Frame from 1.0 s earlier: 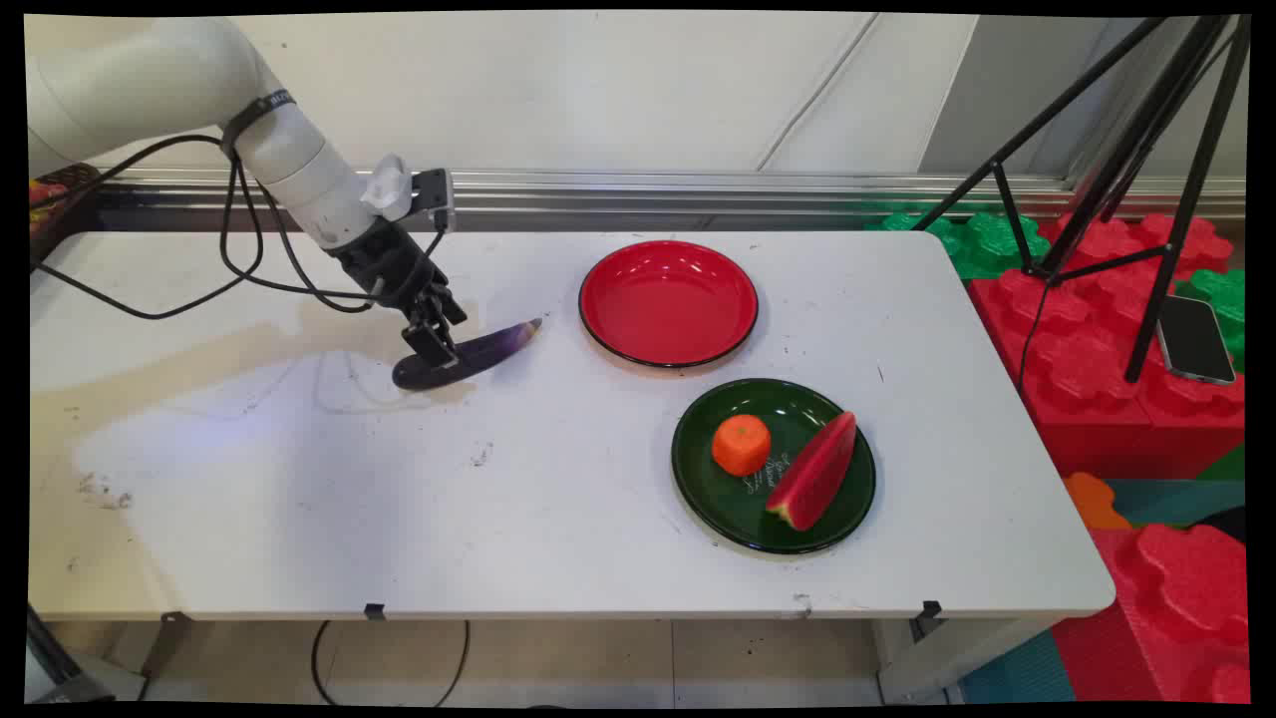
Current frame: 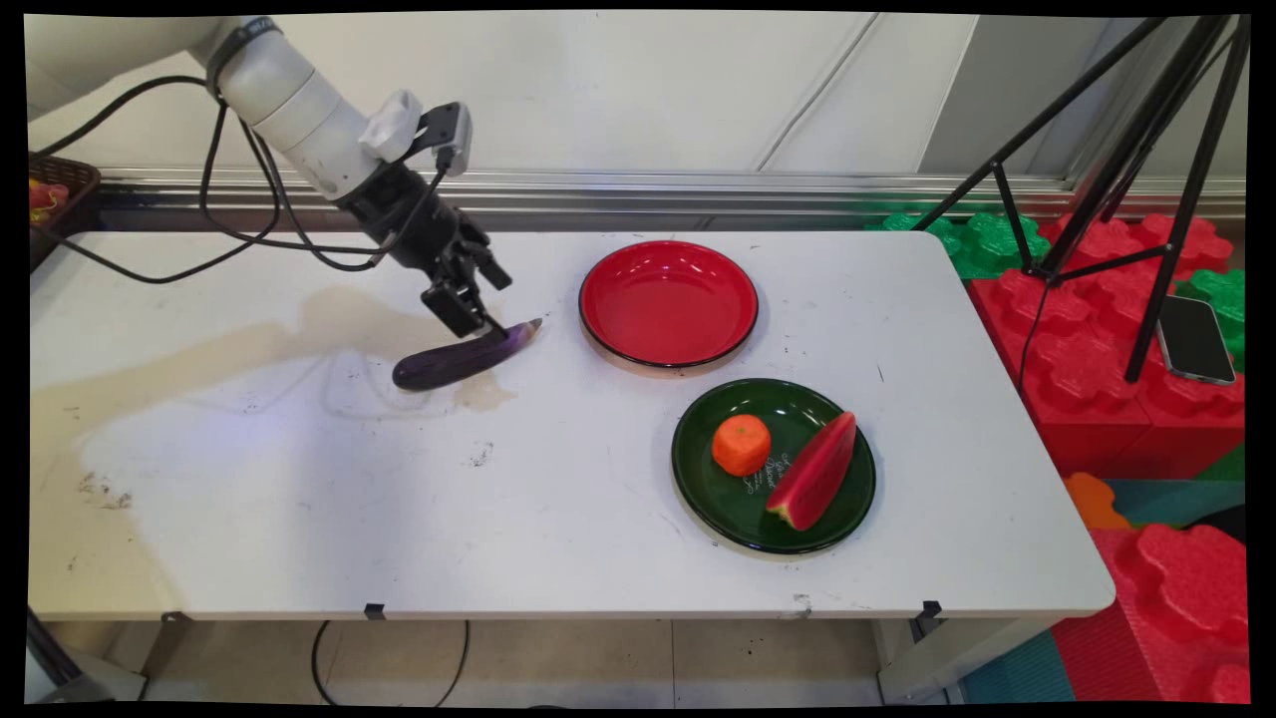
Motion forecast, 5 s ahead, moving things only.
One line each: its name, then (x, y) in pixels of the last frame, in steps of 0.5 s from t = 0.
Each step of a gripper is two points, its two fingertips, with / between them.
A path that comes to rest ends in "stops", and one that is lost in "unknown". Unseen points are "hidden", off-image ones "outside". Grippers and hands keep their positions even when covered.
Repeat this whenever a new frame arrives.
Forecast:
orange carrot chunk: (742, 445) (742, 445) (742, 445) (742, 445) (742, 445) (742, 445) (743, 443) (747, 437) (749, 426) (741, 399) (708, 374)
robot gripper: (500, 333)/(506, 283) (560, 347)/(566, 285) (620, 371)/(628, 305) (674, 407)/(683, 344) (716, 444)/(724, 383) (735, 467)/(743, 411) (744, 475)/(751, 419) (751, 468)/(756, 418) (756, 456)/(760, 409) (748, 429)/(753, 381) (714, 406)/(720, 356)

